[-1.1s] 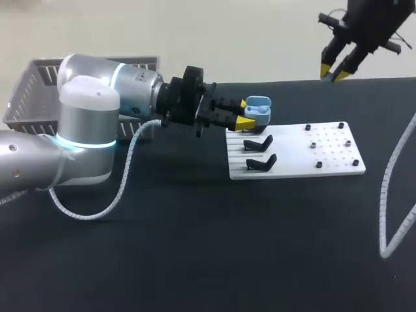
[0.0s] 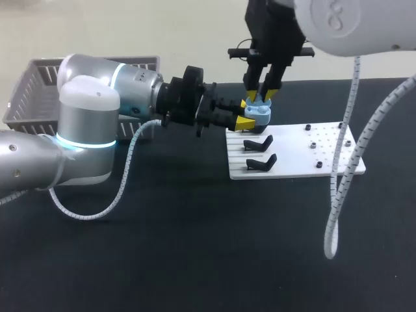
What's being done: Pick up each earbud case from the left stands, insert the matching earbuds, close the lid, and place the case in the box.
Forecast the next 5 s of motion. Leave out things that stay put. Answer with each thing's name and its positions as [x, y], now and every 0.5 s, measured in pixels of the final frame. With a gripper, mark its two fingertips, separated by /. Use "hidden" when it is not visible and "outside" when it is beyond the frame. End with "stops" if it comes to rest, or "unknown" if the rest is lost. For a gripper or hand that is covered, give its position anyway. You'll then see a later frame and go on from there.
light blue earbud: [259, 99] [254, 102] [252, 103] [253, 102] [253, 103] [253, 108] [253, 109] [253, 109] [253, 109] [253, 109] hidden
robot's right gripper: [254, 99]/[262, 99] [248, 104]/[256, 103] [248, 105]/[256, 104] [250, 103]/[258, 102] [249, 104]/[257, 103] [247, 105]/[260, 104] [244, 70]/[288, 75] [268, 78]/[310, 89] [269, 93]/[310, 101] [266, 99]/[309, 106] [266, 103]/[310, 109]

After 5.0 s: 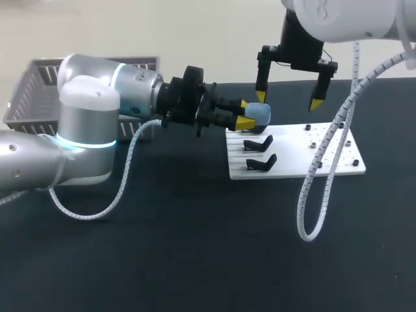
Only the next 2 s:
light blue earbud case: [257, 114] [257, 114] [231, 107] [188, 95] [153, 85]
robot's left gripper: [257, 114]/[254, 124] [257, 114]/[254, 124] [253, 110]/[251, 120] [206, 85]/[206, 95] [135, 86]/[139, 95]
robot's right gripper: [266, 103]/[310, 109] [278, 76]/[322, 84] [286, 76]/[331, 87] [281, 72]/[324, 84] [281, 72]/[325, 84]

